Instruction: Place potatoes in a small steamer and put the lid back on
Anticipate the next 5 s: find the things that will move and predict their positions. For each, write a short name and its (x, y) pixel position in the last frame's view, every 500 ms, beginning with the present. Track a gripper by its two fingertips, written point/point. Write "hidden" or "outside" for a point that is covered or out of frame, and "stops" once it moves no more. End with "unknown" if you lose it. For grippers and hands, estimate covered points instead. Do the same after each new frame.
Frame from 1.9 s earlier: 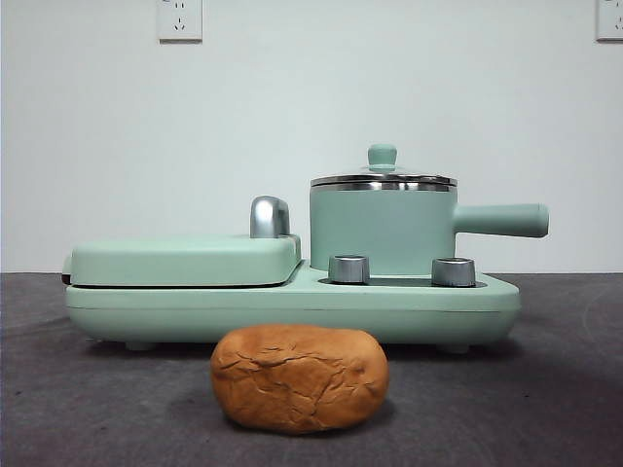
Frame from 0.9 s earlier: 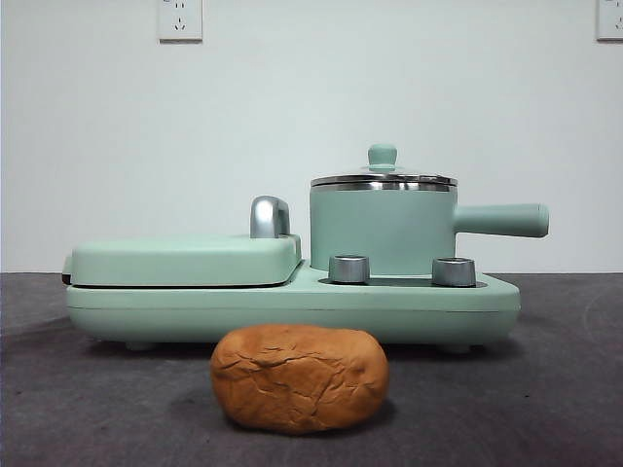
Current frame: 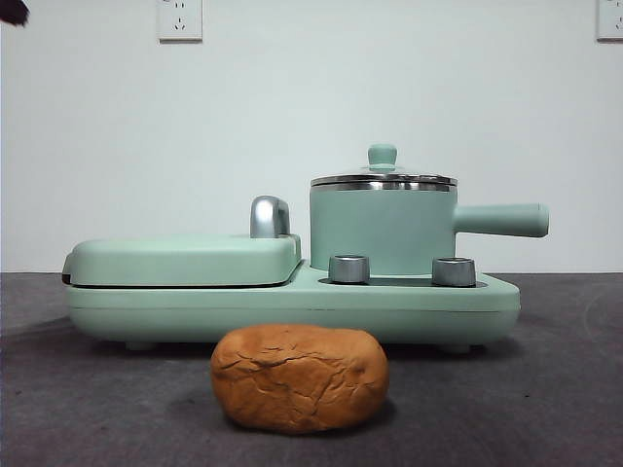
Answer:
glass lid with green knob: (384, 173) (384, 173) (384, 173) (384, 173) (384, 173) (384, 173) (383, 172) (373, 161) (329, 99) (230, 64) (124, 55)
left gripper: (4, 23)/(26, 21) outside (207, 41)/(237, 25) (296, 102)/(327, 90) (359, 136)/(392, 128) (369, 162)/(407, 157) (380, 163)/(400, 160) (372, 150)/(392, 145) (331, 79)/(353, 76) (235, 36)/(258, 34) (136, 22)/(161, 22)
right gripper: outside outside outside outside outside outside outside outside outside (578, 31)/(601, 42) (504, 96)/(526, 107)

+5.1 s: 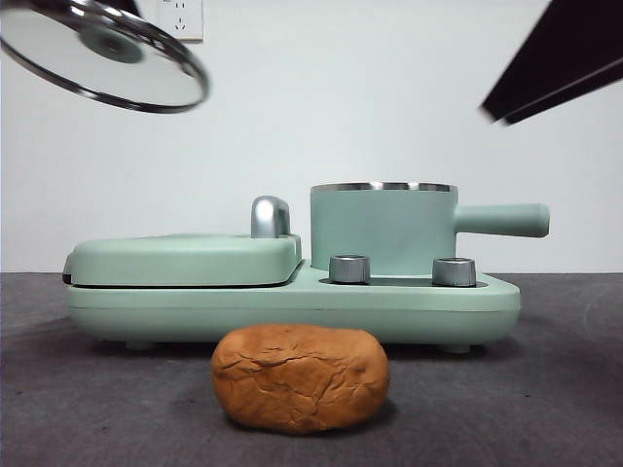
glass lid with green knob: (103, 54) (67, 34) (61, 34) (63, 32) (68, 28) (70, 26) (71, 26) (72, 28) (73, 33) (78, 33) (140, 49)
brown potato: (299, 378) (299, 378) (299, 366) (301, 333) (367, 201) (429, 105) (397, 155) hidden hidden hidden hidden
left gripper: (116, 20)/(142, 20) (75, 1)/(100, 2) (70, 2)/(96, 3) (72, 1)/(98, 1) (76, 0)/(102, 1) (79, 0)/(104, 1) (80, 0)/(105, 1) (81, 1)/(106, 3) (83, 2)/(108, 5) (88, 2)/(113, 5) (147, 22)/(172, 22)
right gripper: (485, 113)/(506, 124) (367, 214)/(398, 210) (313, 308)/(357, 291) (306, 334)/(358, 312) (357, 217)/(424, 207) (411, 112)/(474, 113) (384, 162)/(433, 160) (373, 215)/(409, 213) (366, 165)/(415, 171) (438, 71)/(497, 87) (516, 97)/(583, 110)

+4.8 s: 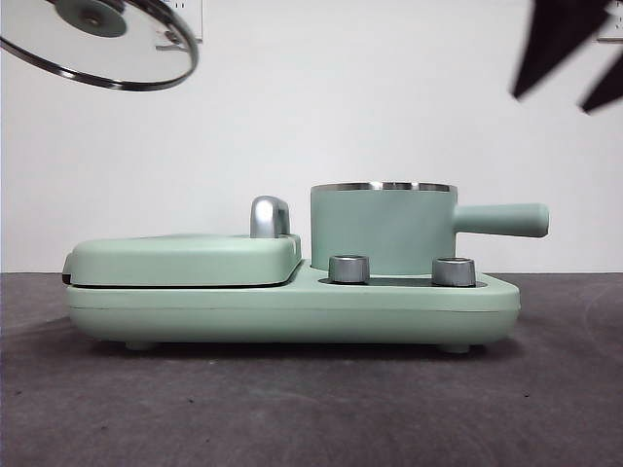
glass lid with green knob: (88, 33) (231, 77) (342, 122) (384, 162) (383, 173) stops
left gripper: (97, 2)/(123, 5) (233, 57)/(256, 53) (339, 110)/(360, 102) (381, 152)/(401, 145) (381, 164)/(400, 161) (361, 157)/(399, 153) (272, 145)/(320, 127) (47, 110)/(91, 85) outside outside outside
right gripper: (516, 97)/(583, 110) outside outside outside outside outside outside (611, 122)/(621, 130) outside outside outside

